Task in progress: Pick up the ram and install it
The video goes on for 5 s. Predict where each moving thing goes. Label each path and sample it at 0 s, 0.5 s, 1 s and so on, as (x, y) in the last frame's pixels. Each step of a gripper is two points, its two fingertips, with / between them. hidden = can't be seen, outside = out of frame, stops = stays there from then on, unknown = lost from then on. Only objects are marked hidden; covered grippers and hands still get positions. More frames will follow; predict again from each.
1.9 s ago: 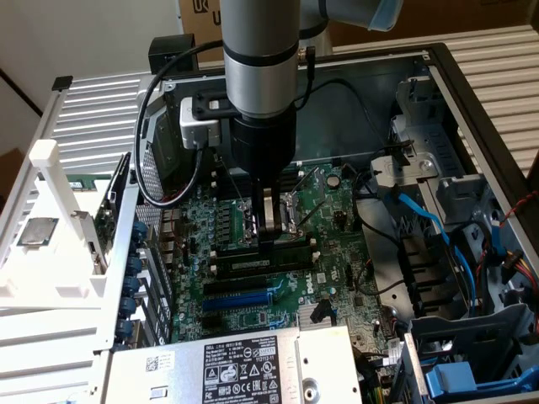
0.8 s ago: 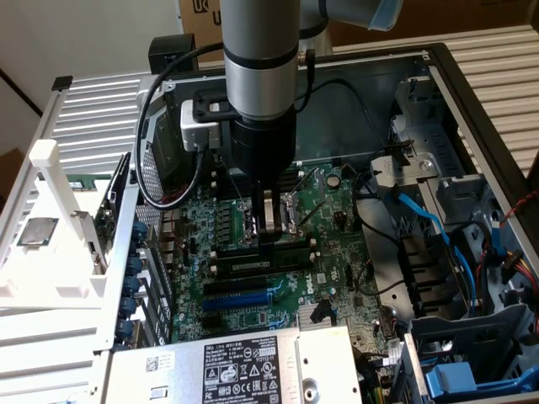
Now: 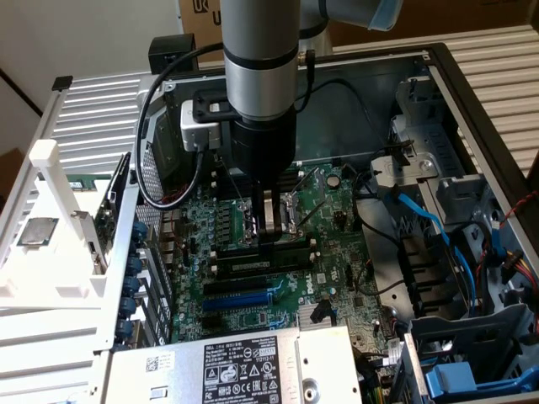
black robot gripper: (266, 254)/(265, 251) (266, 254)/(265, 251) (265, 250)/(265, 246) (264, 244)/(264, 241) (263, 243)/(263, 240) (262, 243)/(263, 240) (261, 243)/(262, 240) (260, 242)/(262, 240) (261, 243)/(263, 241) stops

